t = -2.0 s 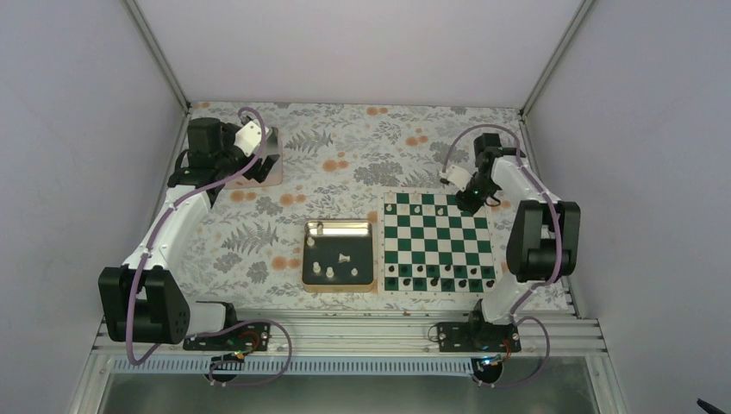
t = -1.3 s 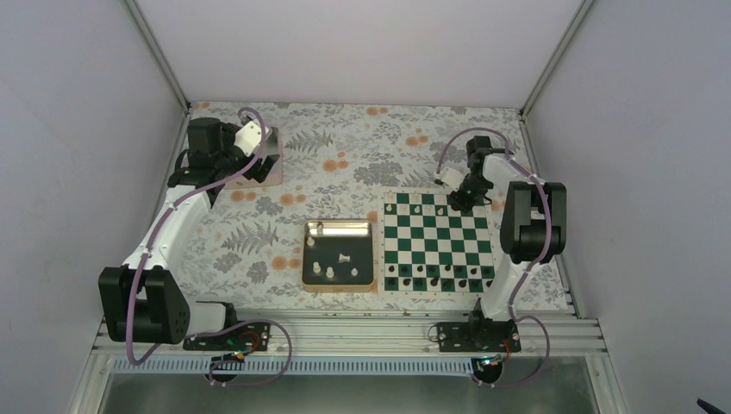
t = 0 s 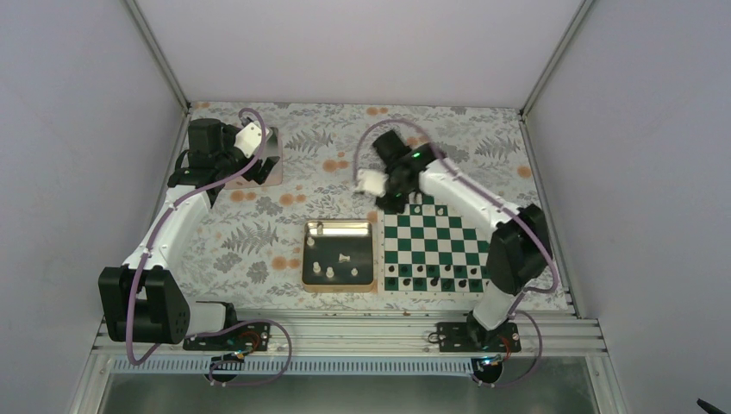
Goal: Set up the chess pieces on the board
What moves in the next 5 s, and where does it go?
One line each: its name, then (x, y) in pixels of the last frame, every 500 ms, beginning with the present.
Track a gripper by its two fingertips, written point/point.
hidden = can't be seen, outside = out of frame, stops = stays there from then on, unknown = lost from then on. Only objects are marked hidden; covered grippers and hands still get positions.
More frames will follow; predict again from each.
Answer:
tall white chess piece: (330, 272) (330, 272) (330, 272) (330, 272) hidden hidden hidden hidden hidden (441, 198) (441, 198)
robot's right gripper: (382, 208)/(384, 197) (345, 260)/(344, 249) (338, 266)/(336, 255) (332, 270)/(330, 259) (332, 274)/(330, 263) (329, 272)/(329, 269) (358, 205)/(359, 202) (447, 172)/(449, 170) (444, 192)/(445, 190) (442, 196)/(444, 193) (439, 184)/(446, 174)

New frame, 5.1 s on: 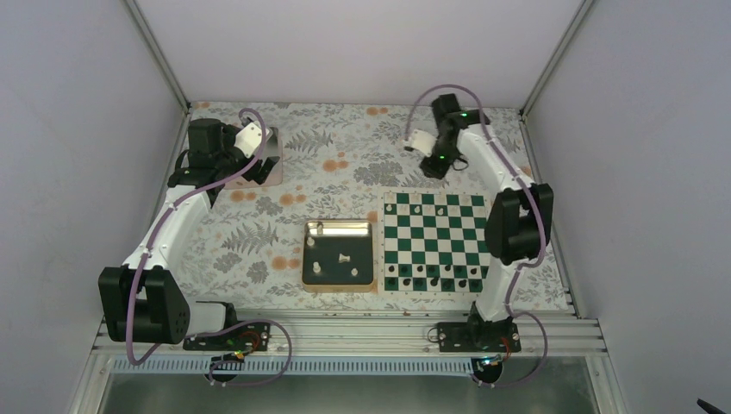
tall white chess piece: (316, 268) (316, 268) (316, 268) hidden hidden hidden hidden hidden hidden hidden (428, 197)
robot's right gripper: (425, 176)/(432, 164) (339, 239)/(337, 223) (325, 267)/(321, 252) (316, 274)/(312, 259) (316, 273)/(313, 261) (316, 270)/(314, 262) (321, 261)/(320, 258) (401, 160)/(402, 157) (432, 188)/(433, 186) (430, 194)/(431, 192) (428, 194)/(429, 192)

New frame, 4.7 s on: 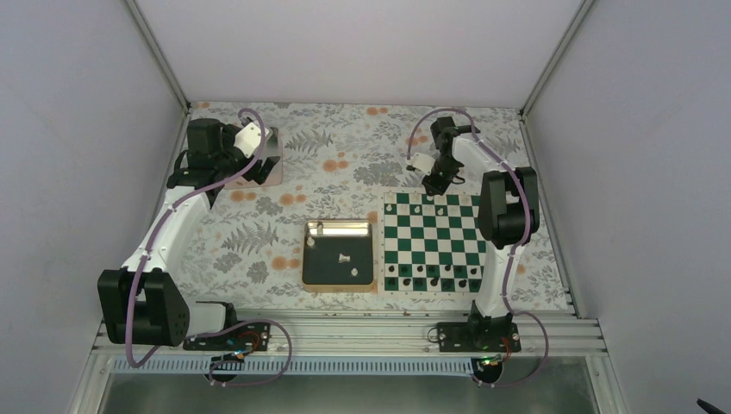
robot's right gripper: (429, 194)/(431, 192) (428, 195)/(429, 193) (427, 196)/(430, 192) (426, 193)/(431, 184) (350, 211)/(350, 197) (359, 266)/(358, 253) (353, 273)/(352, 260) (354, 275)/(353, 263) (353, 274)/(353, 266) (357, 252)/(357, 250) (437, 176)/(438, 175)

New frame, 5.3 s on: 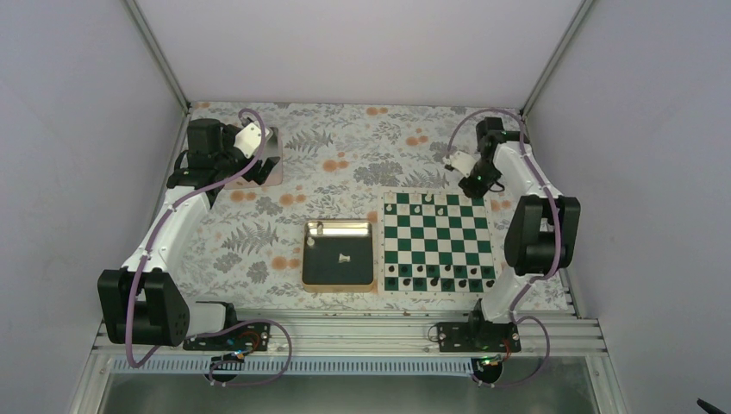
robot's right gripper: (467, 195)/(469, 193) (468, 206)/(469, 205) (467, 208)/(469, 207) (466, 211)/(469, 208) (469, 191)/(474, 186) (393, 185)/(396, 175) (334, 230)/(333, 221) (337, 251)/(333, 236) (317, 245)/(315, 232) (312, 243)/(310, 230) (311, 245)/(309, 234)

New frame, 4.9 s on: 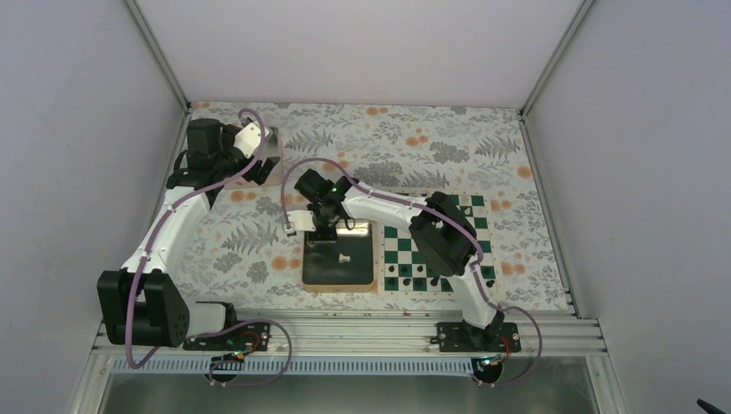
white bishop: (311, 241) (311, 244) hidden hidden hidden hidden hidden (452, 199) stops
robot's right gripper: (311, 244)/(309, 233) (309, 243)/(309, 241) (330, 208)/(330, 206) (395, 167)/(396, 166) (408, 180)/(408, 179) (449, 175)/(450, 174) (455, 189)/(456, 188) (453, 194)/(455, 193) (452, 196)/(454, 194) (452, 198)/(458, 191) (421, 162)/(428, 151)

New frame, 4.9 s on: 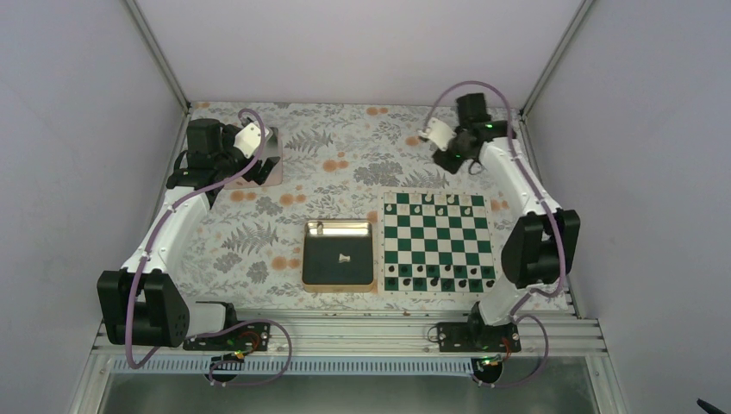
white rook: (344, 258) (344, 258) (344, 258) (344, 258) (344, 258) hidden hidden hidden (356, 244) stops
robot's right gripper: (434, 162)/(441, 152) (340, 220)/(340, 206) (353, 257)/(353, 246) (349, 262)/(349, 251) (349, 265)/(349, 256) (346, 248)/(346, 244) (359, 245)/(358, 240) (353, 242)/(349, 231) (367, 233)/(367, 221) (357, 239)/(357, 227) (354, 244)/(354, 233)

